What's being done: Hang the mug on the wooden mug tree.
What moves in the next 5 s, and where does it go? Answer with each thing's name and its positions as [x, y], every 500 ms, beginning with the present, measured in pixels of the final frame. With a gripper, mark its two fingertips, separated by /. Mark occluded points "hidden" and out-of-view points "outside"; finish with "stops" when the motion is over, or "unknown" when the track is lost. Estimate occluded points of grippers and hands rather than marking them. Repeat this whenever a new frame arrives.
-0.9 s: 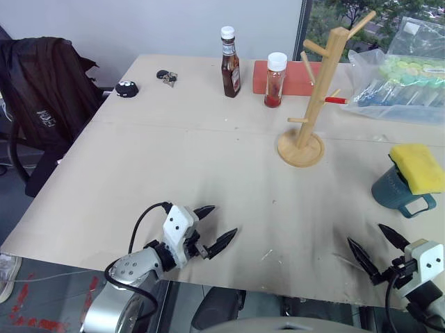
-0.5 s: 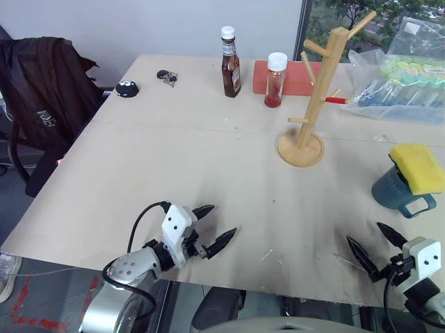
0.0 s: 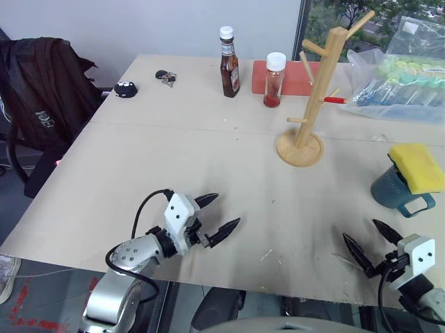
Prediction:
teal mug with yellow interior: [400, 186] [371, 171] [372, 171] [374, 172] [373, 172] [372, 171] [372, 170] [371, 169] [372, 168] [371, 164] [369, 159]
yellow sponge: [417, 168] [385, 153] [386, 153] [388, 153] [387, 147] [395, 152] [412, 181] [429, 209] [437, 225] stops
left gripper: [219, 194]/[241, 218] [225, 189]/[245, 214] [249, 168]/[266, 199] [265, 155]/[279, 192] [266, 147]/[282, 186] [271, 146]/[287, 186] [281, 151]/[294, 190] [290, 155]/[302, 194] [292, 154]/[304, 192] [289, 149]/[302, 187] [291, 149]/[303, 188]
right gripper: [342, 232]/[372, 219] [343, 234]/[373, 221] [357, 190]/[399, 171] [359, 153]/[400, 136] [374, 150]/[391, 142] [382, 152]/[394, 149] [377, 173]/[400, 172] [371, 194]/[406, 196] [370, 193]/[403, 198] [373, 184]/[397, 185] [380, 178]/[394, 176]

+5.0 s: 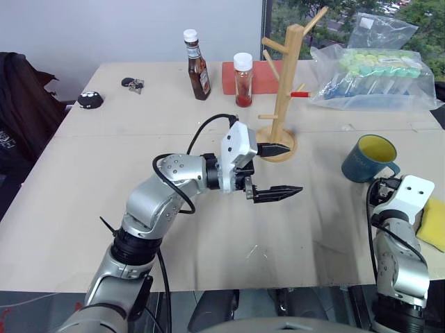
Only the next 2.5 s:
teal mug with yellow interior: [369, 159] [369, 161] [340, 139] [321, 122] [313, 119] [304, 119]
left gripper: [291, 149]/[303, 188] [284, 146]/[298, 185] [244, 140]/[269, 167] [231, 130]/[263, 155] [231, 127]/[264, 153] [231, 125]/[264, 151]
right gripper: [380, 178]/[394, 176] [389, 167]/[398, 163] [359, 125]/[362, 120] [338, 101]/[344, 89] [325, 97]/[337, 75] [324, 94]/[343, 68]

